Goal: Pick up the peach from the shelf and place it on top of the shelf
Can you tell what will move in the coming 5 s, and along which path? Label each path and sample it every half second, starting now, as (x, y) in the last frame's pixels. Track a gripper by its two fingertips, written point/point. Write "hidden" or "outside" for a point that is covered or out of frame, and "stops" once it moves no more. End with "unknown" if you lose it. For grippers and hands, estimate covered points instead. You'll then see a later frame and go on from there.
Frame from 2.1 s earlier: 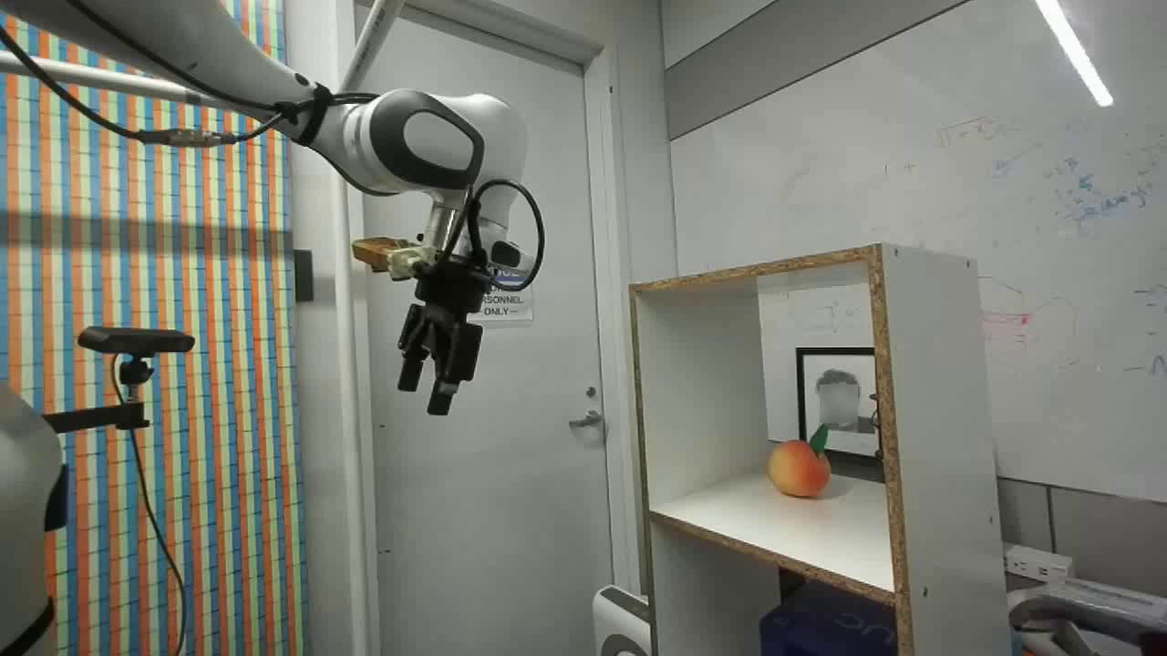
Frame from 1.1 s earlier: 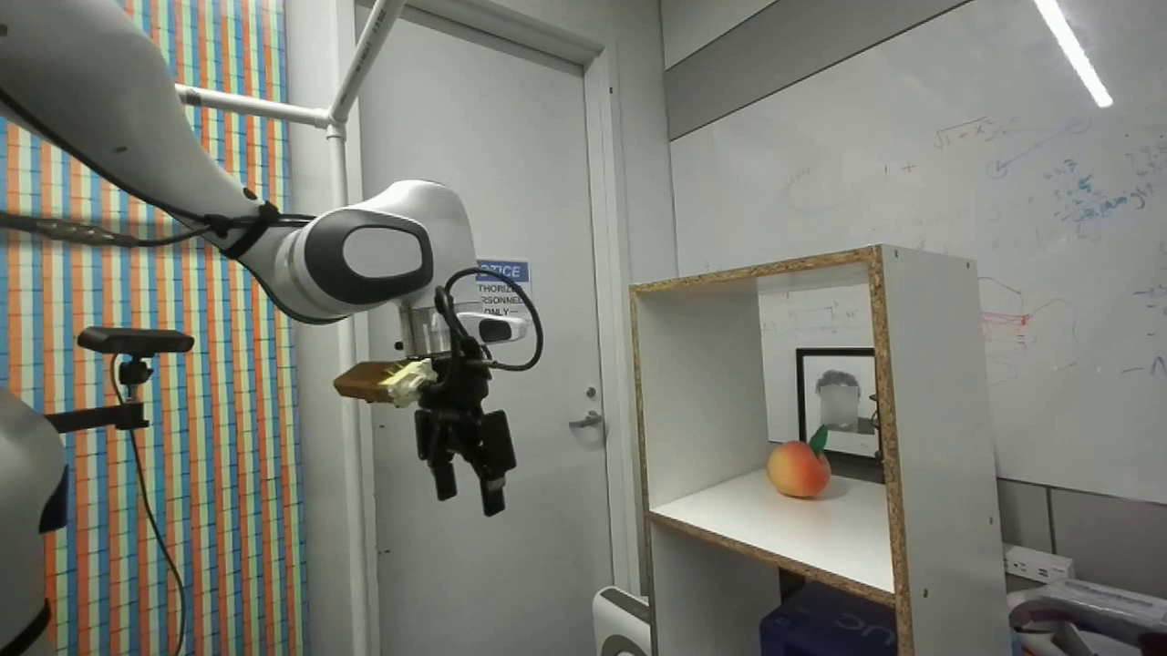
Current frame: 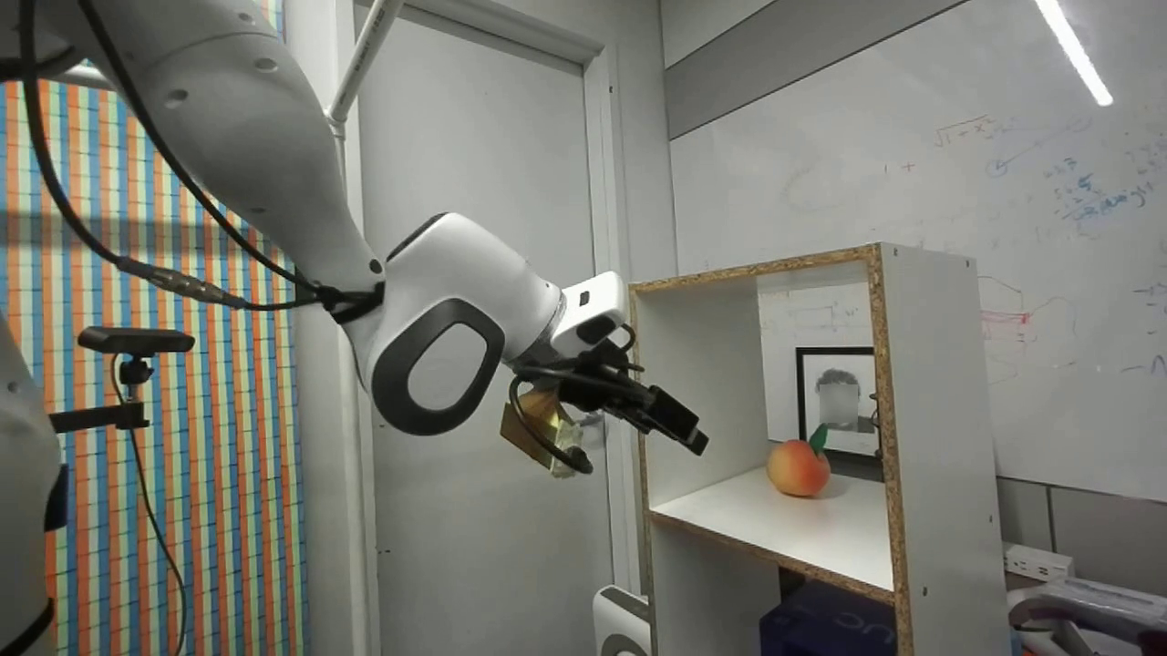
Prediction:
peach with green leaf: (799, 468) (799, 468) (799, 468) (799, 468) (799, 468) (801, 468) (809, 468) (816, 466) (818, 466) (793, 472) (741, 480)
gripper: (698, 445)/(649, 428) (722, 475)/(672, 445) (814, 529)/(757, 481) (827, 490)/(772, 447) (803, 474)/(752, 436) (819, 472)/(768, 434) (829, 486)/(778, 447) (829, 485)/(783, 450) (827, 482)/(788, 453) (809, 484)/(770, 455) (754, 501)/(717, 469)

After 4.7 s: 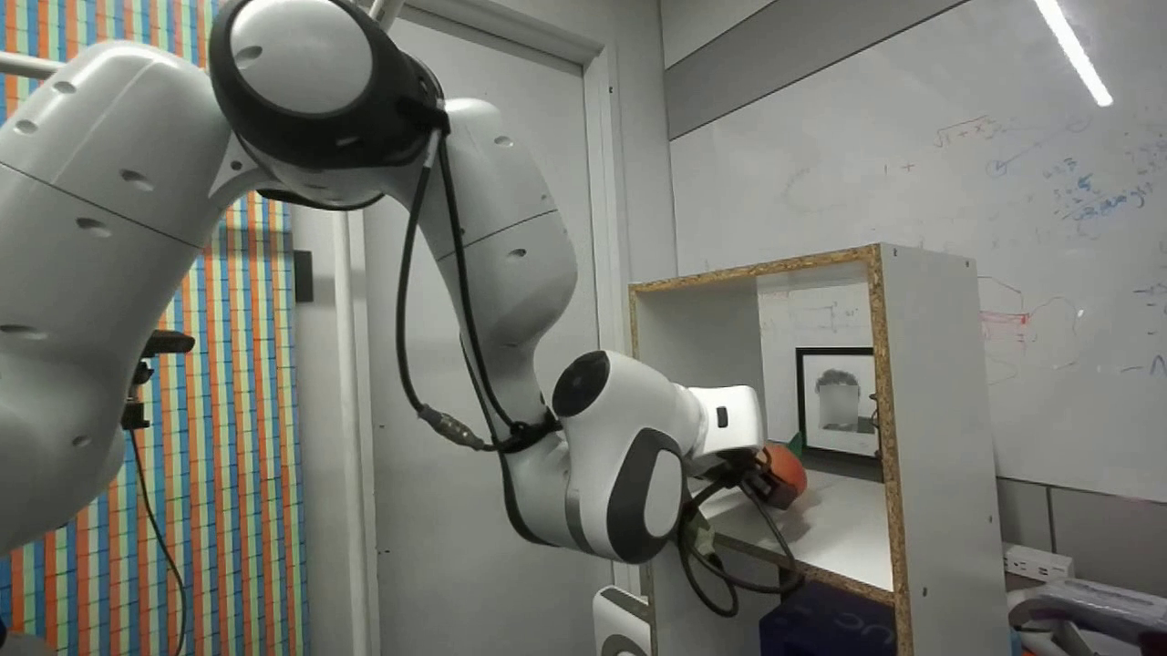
peach with green leaf: (775, 476) (712, 485) (649, 494) (558, 565) (501, 543) (565, 426) (629, 309) (683, 235) (695, 245) (685, 251) (686, 252)
gripper: (785, 491)/(747, 461) (725, 511)/(689, 477) (652, 514)/(622, 478) (558, 594)/(539, 545) (500, 572)/(487, 520) (539, 395)/(527, 355) (632, 269)/(621, 231) (677, 257)/(666, 219) (706, 270)/(692, 220) (697, 265)/(681, 215) (698, 249)/(680, 201)

